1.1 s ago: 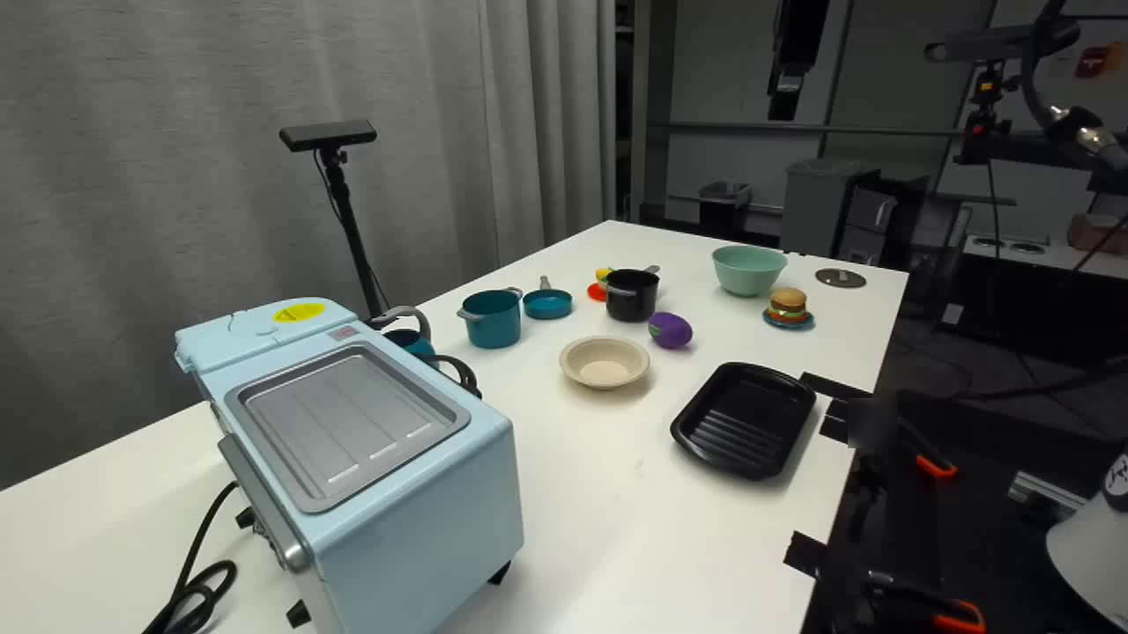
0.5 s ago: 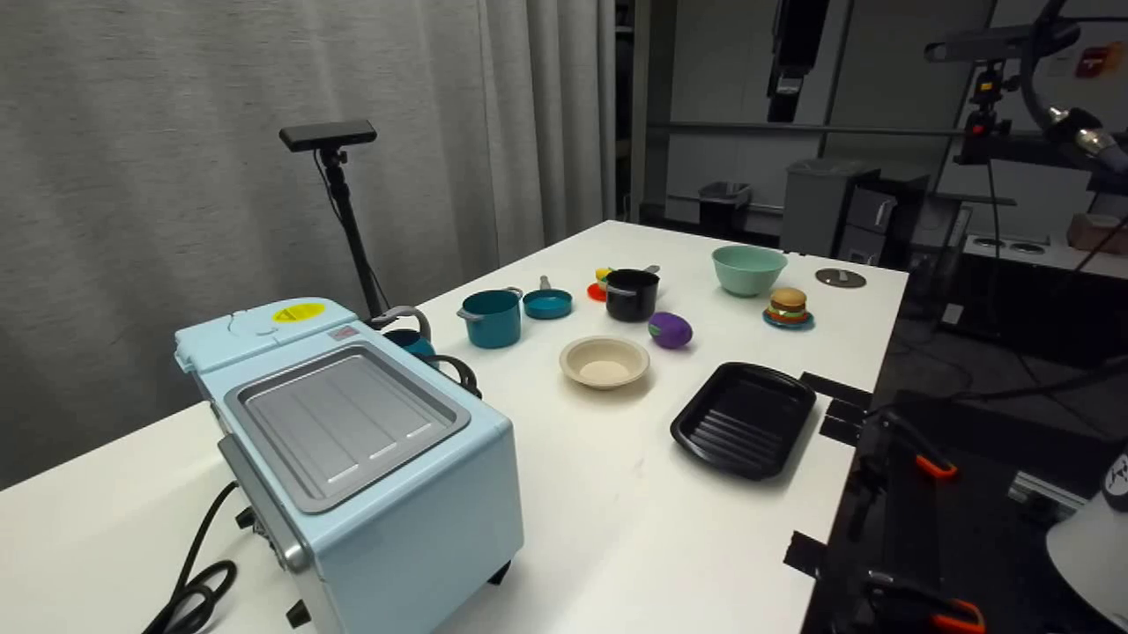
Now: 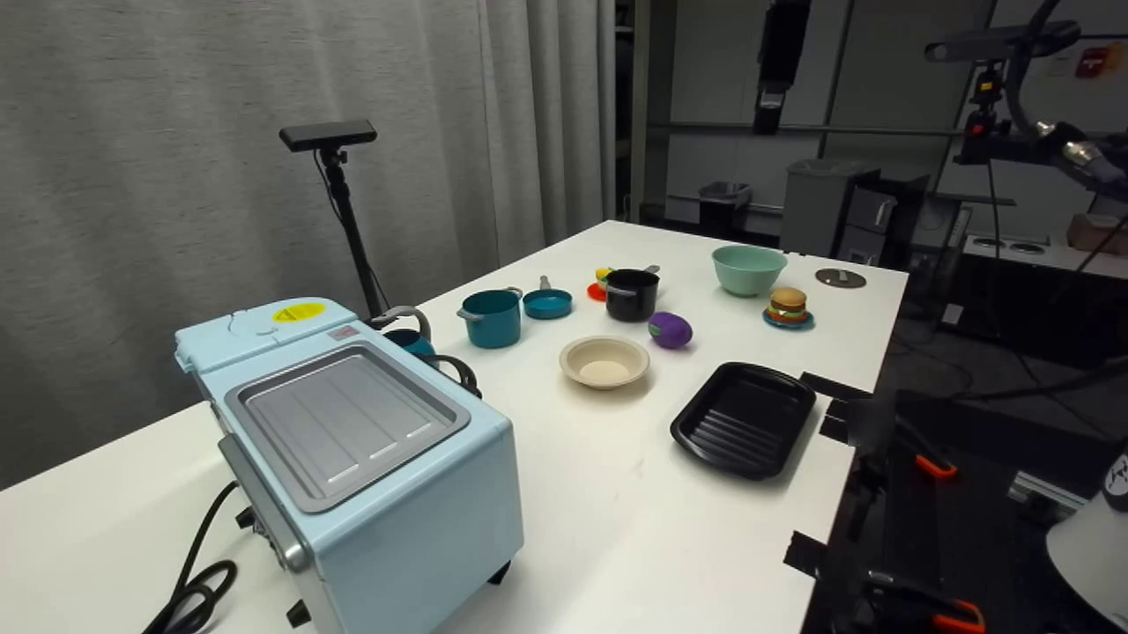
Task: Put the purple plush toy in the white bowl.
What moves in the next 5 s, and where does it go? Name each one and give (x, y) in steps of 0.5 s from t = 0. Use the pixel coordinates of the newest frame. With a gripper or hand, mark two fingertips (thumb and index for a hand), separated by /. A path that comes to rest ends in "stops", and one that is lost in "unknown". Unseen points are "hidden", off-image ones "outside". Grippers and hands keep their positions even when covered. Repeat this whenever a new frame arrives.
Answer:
purple plush eggplant: (670, 329) (670, 329) (670, 329) (670, 329) (670, 329) (670, 329) (670, 323) (668, 321) (661, 287) (625, 257) (596, 282)
black robot gripper: (767, 134)/(761, 130) (710, 199)/(722, 191) (684, 252)/(709, 240) (662, 293)/(693, 279) (655, 317)/(692, 301) (661, 327)/(703, 307) (656, 331)/(694, 313) (655, 328)/(680, 315) (649, 295)/(670, 282) (613, 264)/(634, 252) (585, 289)/(604, 276)
human hand: outside outside outside (1096, 227)/(1079, 238) (1081, 234)/(1063, 243) (1053, 247)/(1033, 253) (1050, 255)/(1031, 263) outside outside outside (1123, 236)/(1112, 243)

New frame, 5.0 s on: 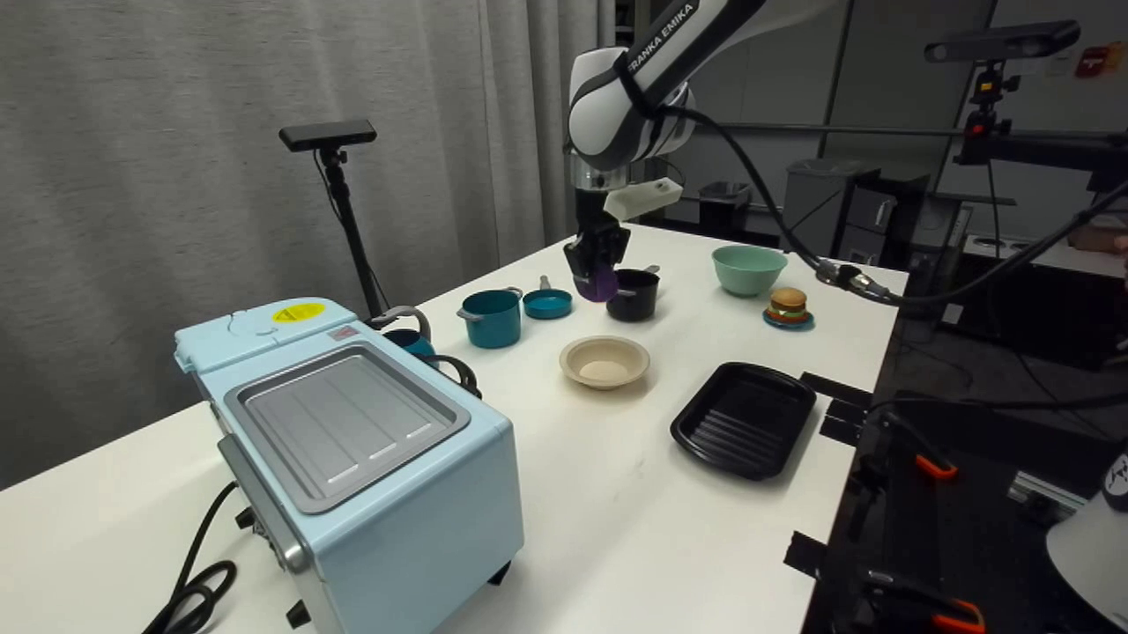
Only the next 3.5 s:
purple plush eggplant: (596, 282) (604, 335) (612, 350) (618, 361) stops
black robot gripper: (585, 289)/(604, 276) (590, 340)/(613, 328) (595, 354)/(622, 340) (598, 363)/(631, 347) (585, 333)/(631, 320) (586, 295)/(628, 278) (590, 287)/(633, 271) (590, 287)/(633, 271)
human hand: (1123, 236)/(1112, 243) (1103, 286)/(1086, 298) (1110, 285)/(1095, 296) (1119, 282)/(1105, 291) outside outside outside outside

